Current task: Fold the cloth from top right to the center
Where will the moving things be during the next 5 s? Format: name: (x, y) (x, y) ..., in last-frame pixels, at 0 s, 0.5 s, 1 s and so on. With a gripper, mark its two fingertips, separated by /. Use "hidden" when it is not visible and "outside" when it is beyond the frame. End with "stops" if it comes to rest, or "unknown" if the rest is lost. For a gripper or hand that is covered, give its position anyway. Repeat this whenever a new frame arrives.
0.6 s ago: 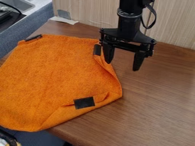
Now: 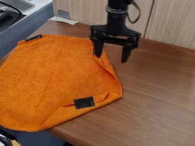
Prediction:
orange cloth: (55, 81) (55, 81) (55, 81) (56, 81) (56, 82) (60, 81) (54, 85) (50, 87) (51, 86) (53, 86) (56, 86)
black robot gripper: (98, 57)/(123, 62) (93, 56)/(116, 59) (88, 54)/(109, 56) (96, 55)/(107, 56) (101, 55)/(106, 56) (94, 44)/(99, 44) (67, 58)/(72, 58) (50, 78)/(57, 78) (43, 73)/(58, 74) (38, 62)/(58, 62) (33, 50)/(59, 50)

